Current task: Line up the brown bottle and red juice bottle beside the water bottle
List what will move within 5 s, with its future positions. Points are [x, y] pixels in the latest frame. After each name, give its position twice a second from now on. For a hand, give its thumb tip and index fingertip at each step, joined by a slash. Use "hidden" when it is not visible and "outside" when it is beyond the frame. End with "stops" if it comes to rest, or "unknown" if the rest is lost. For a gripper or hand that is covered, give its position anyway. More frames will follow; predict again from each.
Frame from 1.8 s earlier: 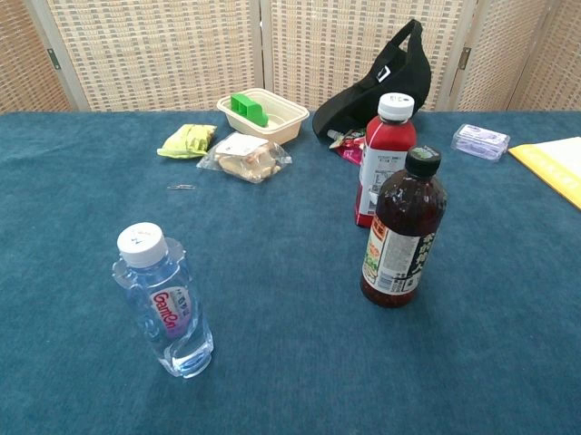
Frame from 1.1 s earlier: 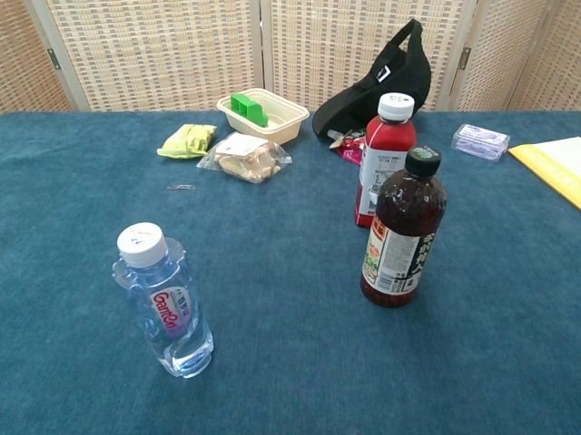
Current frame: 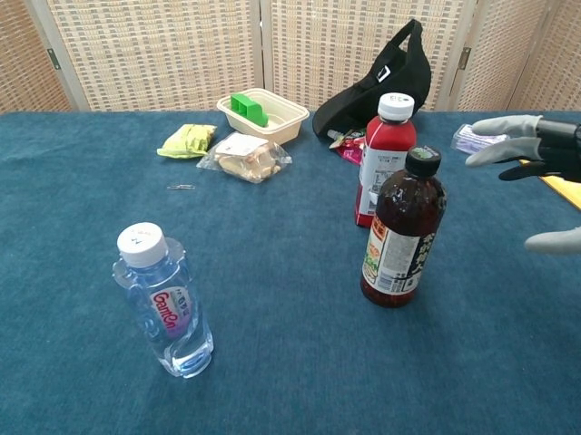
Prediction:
brown bottle with black cap: [402, 231] [402, 231] [401, 230] [394, 226] [383, 223] [345, 243] [308, 272] [300, 289] [301, 292] stops
five-fingered robot hand: [527, 244]/[473, 128] [460, 252]/[416, 149] [411, 252]/[377, 174] [393, 241]/[367, 191] [381, 238]/[359, 187] [342, 264]/[313, 209] [304, 301]/[268, 244] [297, 322]/[256, 266] [315, 337]/[246, 232] [389, 262]/[313, 143] [431, 185]/[387, 69]

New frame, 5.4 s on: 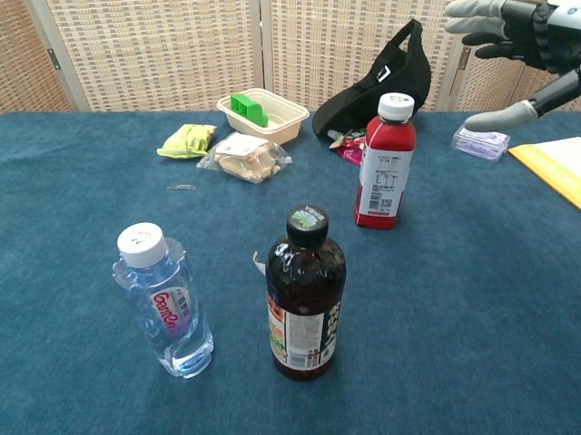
red juice bottle with white cap: [385, 163] [385, 163] [385, 163] [385, 163] [392, 165] [424, 199] [443, 263] [448, 282] [452, 294] [460, 302] [464, 301]
five-fingered robot hand: [466, 124]/[447, 10] [422, 143]/[412, 60] [394, 174]/[383, 109] [383, 178]/[373, 135] [391, 177]/[374, 137] [431, 220]/[391, 170] [455, 291]/[399, 233] [462, 311]/[404, 251] [467, 324]/[407, 263] [491, 325]/[406, 213] [564, 226]/[488, 109]

